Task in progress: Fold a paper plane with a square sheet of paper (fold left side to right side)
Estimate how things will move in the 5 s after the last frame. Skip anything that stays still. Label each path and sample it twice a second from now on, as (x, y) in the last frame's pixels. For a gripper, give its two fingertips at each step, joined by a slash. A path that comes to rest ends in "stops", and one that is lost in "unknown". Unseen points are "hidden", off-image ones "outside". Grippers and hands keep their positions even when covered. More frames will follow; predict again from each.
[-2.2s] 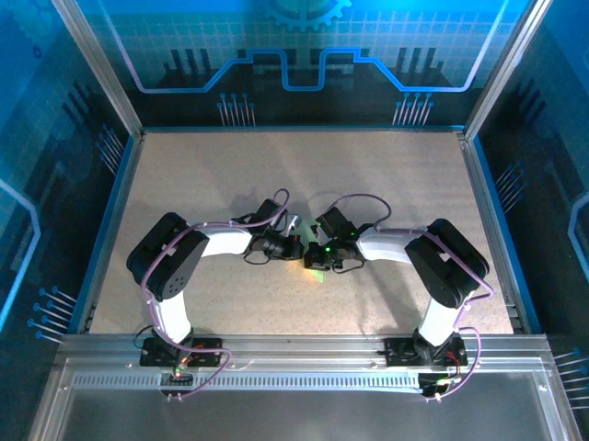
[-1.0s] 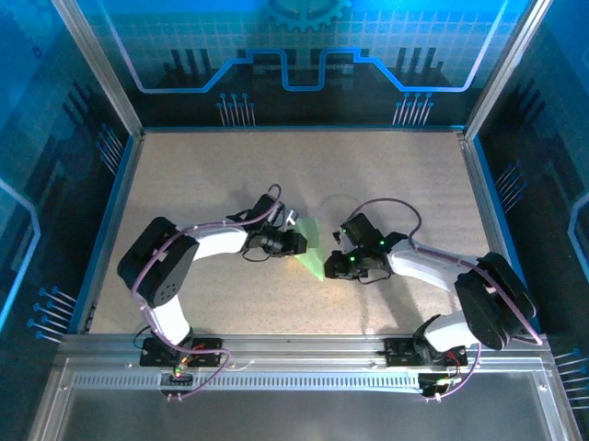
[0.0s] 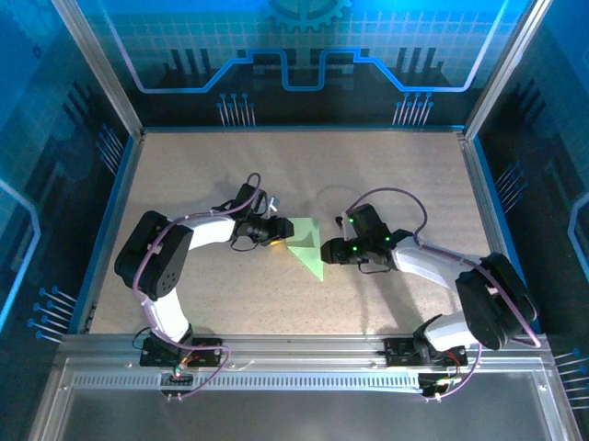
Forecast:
robot's left gripper: (283, 238)/(293, 235) (290, 234)/(292, 233) (290, 234)/(291, 234) (290, 235)/(291, 235) (290, 233)/(291, 233) (285, 232)/(291, 229) (250, 218)/(260, 211) (264, 234)/(273, 228) (285, 249)/(296, 243) (291, 245)/(301, 240) (292, 243)/(303, 238)
robot's right gripper: (323, 255)/(335, 254) (323, 264)/(338, 262) (304, 269)/(319, 262) (303, 270)/(316, 262) (307, 267)/(315, 262) (313, 266)/(313, 266) (317, 268)/(318, 268) (315, 267)/(315, 267) (310, 268)/(311, 267) stops

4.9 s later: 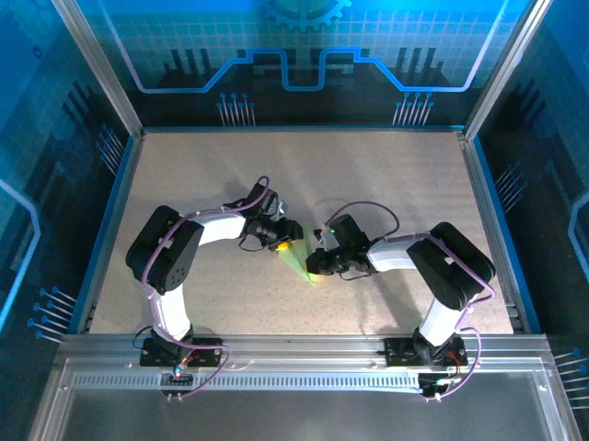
robot's right gripper: (306, 268)/(307, 268) (306, 267)/(306, 267) (306, 267)/(306, 268) (306, 267)/(306, 267) (304, 267)/(306, 267) (301, 256)/(307, 257) (302, 246)/(308, 248) (304, 250)/(307, 251) (307, 252)/(308, 252) stops

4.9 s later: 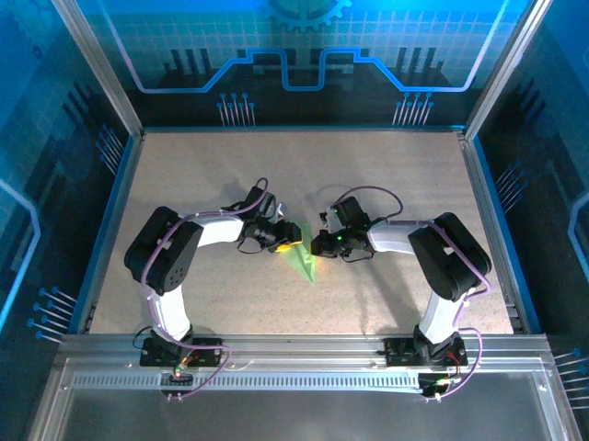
robot's left gripper: (290, 246)/(301, 241) (290, 246)/(301, 241) (290, 246)/(301, 241) (284, 242)/(296, 238) (302, 241)/(304, 240) (299, 247)/(300, 247) stops
robot's right gripper: (311, 252)/(312, 252) (312, 253)/(312, 253) (311, 253)/(311, 253) (309, 253)/(310, 253) (310, 253)/(310, 253) (310, 253)/(310, 253) (310, 253)/(310, 253) (309, 252)/(310, 252) (311, 242)/(315, 243) (308, 265)/(308, 265) (306, 271)/(307, 271)

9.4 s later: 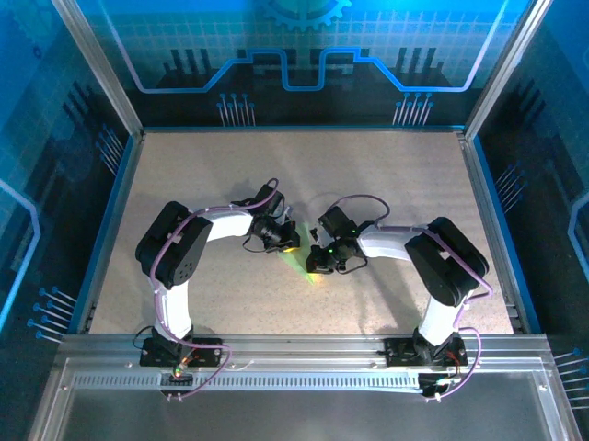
robot's left gripper: (298, 248)/(298, 248) (297, 242)/(298, 242) (302, 252)/(302, 252) (303, 255)/(303, 255) (302, 255)/(303, 255) (300, 251)/(300, 251) (292, 233)/(292, 233) (284, 218)/(285, 218) (273, 210)/(273, 210) (297, 236)/(297, 236) (296, 238)/(296, 238)

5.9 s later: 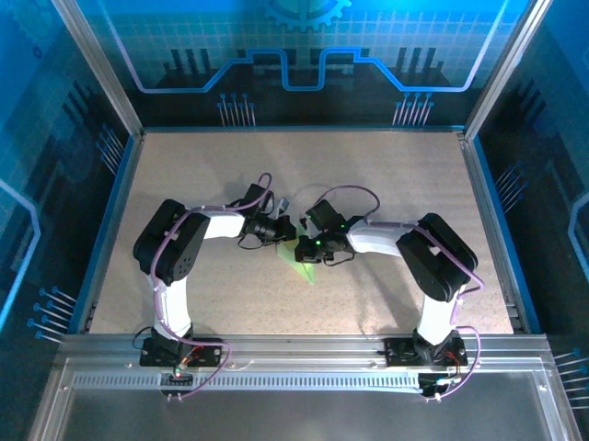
robot's left gripper: (296, 238)/(296, 238) (296, 238)/(296, 238) (296, 238)/(297, 238) (296, 238)/(297, 238) (297, 238)/(297, 238) (297, 238)/(297, 238) (297, 238)/(297, 238) (297, 238)/(297, 238) (297, 238)/(298, 238) (296, 237)/(299, 235) (268, 212)/(277, 209)
robot's right gripper: (297, 259)/(298, 259) (294, 254)/(295, 254) (297, 257)/(297, 257) (302, 263)/(302, 263) (306, 269)/(306, 269) (310, 276)/(310, 276) (312, 278)/(313, 278) (313, 280)/(313, 280) (315, 284)/(316, 284) (317, 281)/(323, 281) (308, 259)/(317, 259)

